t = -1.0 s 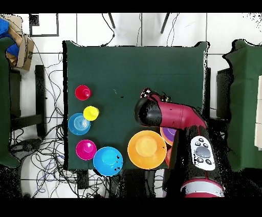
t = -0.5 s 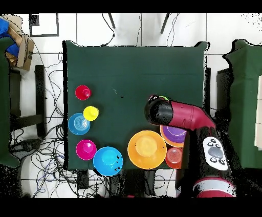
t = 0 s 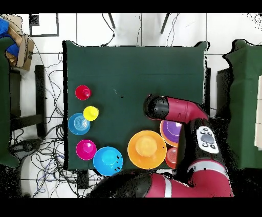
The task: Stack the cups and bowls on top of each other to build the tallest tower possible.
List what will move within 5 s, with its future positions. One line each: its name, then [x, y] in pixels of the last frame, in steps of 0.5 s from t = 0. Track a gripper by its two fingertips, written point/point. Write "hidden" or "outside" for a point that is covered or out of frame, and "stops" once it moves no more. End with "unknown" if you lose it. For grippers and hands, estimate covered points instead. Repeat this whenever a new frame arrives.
green bowl: hidden hidden hidden hidden [161, 105] [161, 105] [162, 102] [166, 97] [167, 98] [168, 99] [171, 101]
gripper: [154, 99]/[161, 103] [150, 99]/[157, 103] [150, 100]/[156, 103] [151, 99]/[157, 102] [152, 95]/[159, 98] [153, 95]/[159, 98] [157, 94]/[158, 95] [161, 90]/[161, 90] [161, 90]/[162, 90] [161, 91]/[161, 91] [164, 96]/[164, 96]

